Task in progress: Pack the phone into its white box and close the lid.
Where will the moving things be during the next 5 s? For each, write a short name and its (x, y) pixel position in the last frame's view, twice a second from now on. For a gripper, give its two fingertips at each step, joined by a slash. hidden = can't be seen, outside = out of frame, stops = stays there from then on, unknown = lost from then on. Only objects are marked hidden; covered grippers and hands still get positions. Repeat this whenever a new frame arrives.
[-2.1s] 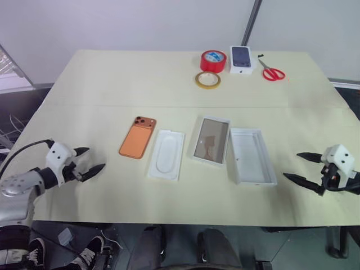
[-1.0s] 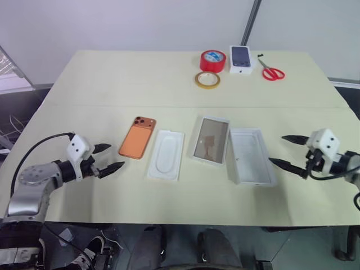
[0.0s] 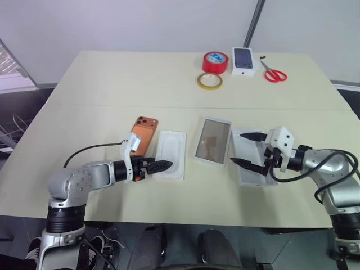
white moulded insert tray: (170, 155) (173, 155) (173, 146) (171, 133) (181, 137) (191, 145) (201, 153) (199, 154) (197, 155) stops
white box base with brown interior: (211, 141) (211, 141) (207, 142) (203, 143) (201, 148) (201, 152) (201, 155) (199, 156) (197, 157) stops
left gripper: (173, 163)/(168, 165) (166, 165)/(164, 167) (164, 154)/(162, 156) (161, 141)/(160, 143) (170, 141)/(167, 143) (179, 144)/(173, 145) (187, 147)/(179, 148) (166, 133)/(154, 127) (152, 127)/(138, 115) (152, 127)/(138, 116) (146, 126)/(133, 117)
right gripper: (229, 158)/(239, 135) (229, 157)/(239, 134) (213, 161)/(220, 146) (196, 164)/(200, 159) (198, 163)/(201, 157) (207, 152)/(212, 142) (215, 141)/(222, 128) (199, 153)/(202, 149) (187, 167)/(188, 165) (189, 155)/(190, 154) (186, 145)/(187, 144)

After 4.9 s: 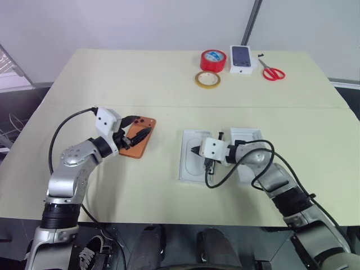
orange phone: (138, 137) (138, 137) (138, 137) (143, 137) (148, 138) (151, 137) (152, 136) (151, 136) (148, 137) (145, 134) (148, 140)
left gripper: (152, 128)/(138, 116) (121, 120)/(109, 119) (125, 136)/(120, 137) (136, 138)/(129, 140) (145, 140)/(138, 141) (151, 140)/(144, 142) (157, 140)/(150, 142) (159, 140)/(152, 143) (153, 142)/(150, 144) (150, 142)/(148, 144) (154, 146)/(152, 148)
right gripper: (190, 150)/(191, 148) (169, 127)/(171, 125) (155, 143)/(156, 141) (157, 143)/(158, 141) (160, 142)/(161, 140) (161, 143)/(162, 141) (161, 144)/(162, 141) (160, 144)/(162, 142) (157, 147)/(159, 142) (149, 153)/(152, 138) (187, 196)/(186, 167)

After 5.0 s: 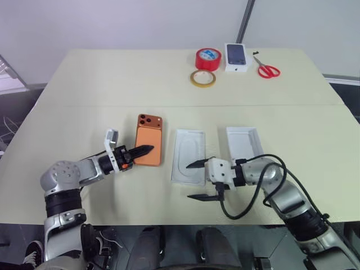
orange phone: (148, 140) (150, 138) (151, 138) (161, 124) (174, 127) (180, 134) (185, 134) (186, 136) (188, 138) (202, 146) (221, 157)
white moulded insert tray: (191, 155) (191, 155) (188, 155) (184, 138) (186, 138) (184, 138) (184, 138) (186, 139) (188, 139) (203, 147) (221, 157)
white box base with brown interior: (191, 157) (191, 157) (188, 157) (184, 140) (186, 140) (184, 140) (184, 140) (186, 140) (188, 140) (203, 148) (221, 158)
white box lid with orange phone picture: (252, 157) (252, 157) (252, 157) (252, 157) (252, 157) (252, 157) (252, 157) (253, 157) (254, 157) (265, 160) (277, 162)
left gripper: (154, 146)/(152, 148) (156, 145)/(154, 147) (157, 145)/(155, 147) (168, 131)/(165, 133) (180, 134)/(178, 136) (188, 134)/(186, 137) (184, 138)/(179, 141) (179, 139)/(176, 140) (174, 139)/(172, 139) (187, 148)/(186, 147) (205, 159)/(204, 158)
right gripper: (187, 196)/(186, 167) (186, 192)/(185, 177) (186, 184)/(185, 181) (175, 167)/(177, 159) (190, 161)/(196, 137) (193, 156)/(201, 134) (191, 158)/(199, 135) (196, 151)/(200, 138) (201, 144)/(202, 140) (217, 149)/(218, 147) (235, 158)/(236, 156)

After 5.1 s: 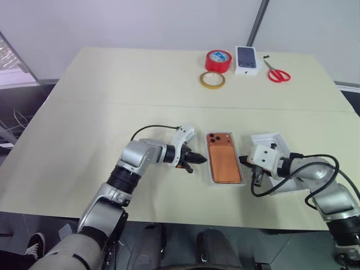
white box lid with orange phone picture: (279, 163) (280, 163) (283, 163) (289, 163) (289, 163) (289, 163) (288, 163) (285, 161) (279, 153) (253, 122) (211, 135)
left gripper: (208, 160)/(206, 159) (205, 159)/(204, 157) (198, 145)/(197, 143) (181, 143)/(176, 133) (167, 154)/(163, 131) (166, 165)/(163, 139) (168, 173)/(166, 146) (170, 173)/(166, 146) (173, 173)/(169, 147) (174, 167)/(169, 143) (181, 157)/(173, 134)
right gripper: (238, 160)/(238, 157) (239, 160)/(239, 158) (245, 150)/(246, 148) (245, 156)/(251, 145) (253, 163)/(260, 168) (253, 171)/(263, 175) (253, 167)/(265, 170) (258, 168)/(268, 171) (263, 160)/(266, 162) (239, 124)/(242, 127) (204, 140)/(207, 143)

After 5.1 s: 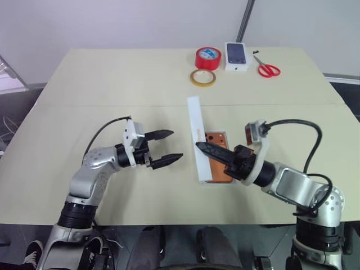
white box lid with orange phone picture: (200, 139) (194, 153) (202, 154) (214, 157) (211, 161) (211, 161) (219, 160) (228, 158) stops
left gripper: (183, 154)/(174, 132) (179, 149)/(178, 145) (193, 152)/(192, 151) (211, 149)/(210, 148) (202, 156)/(201, 155) (194, 163)/(193, 162) (200, 160)/(199, 159) (210, 154)/(208, 152) (212, 151)/(211, 150) (210, 146)/(209, 145) (207, 145)/(206, 144)
right gripper: (195, 144)/(198, 147) (190, 155)/(194, 158) (201, 151)/(204, 154) (230, 144)/(233, 147) (233, 143)/(234, 143) (228, 148)/(229, 147) (233, 151)/(234, 150) (241, 149)/(242, 147) (244, 141)/(245, 139) (244, 134)/(245, 132) (252, 125)/(254, 123)

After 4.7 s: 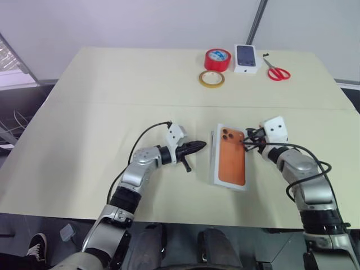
left gripper: (207, 144)/(206, 143) (206, 146)/(205, 145) (207, 145)/(206, 144) (210, 148)/(209, 147) (209, 158)/(208, 157) (212, 157)/(211, 156) (214, 157)/(213, 156) (216, 155)/(215, 154) (217, 150)/(216, 149) (223, 128)/(222, 127) (218, 134)/(217, 133)
right gripper: (243, 131)/(244, 129) (259, 120)/(260, 119) (228, 135)/(229, 133) (227, 138)/(228, 136) (252, 149)/(254, 148) (252, 151)/(253, 149) (251, 153)/(252, 151) (249, 152)/(250, 151) (247, 149)/(248, 148) (247, 125)/(249, 124) (229, 138)/(231, 137)

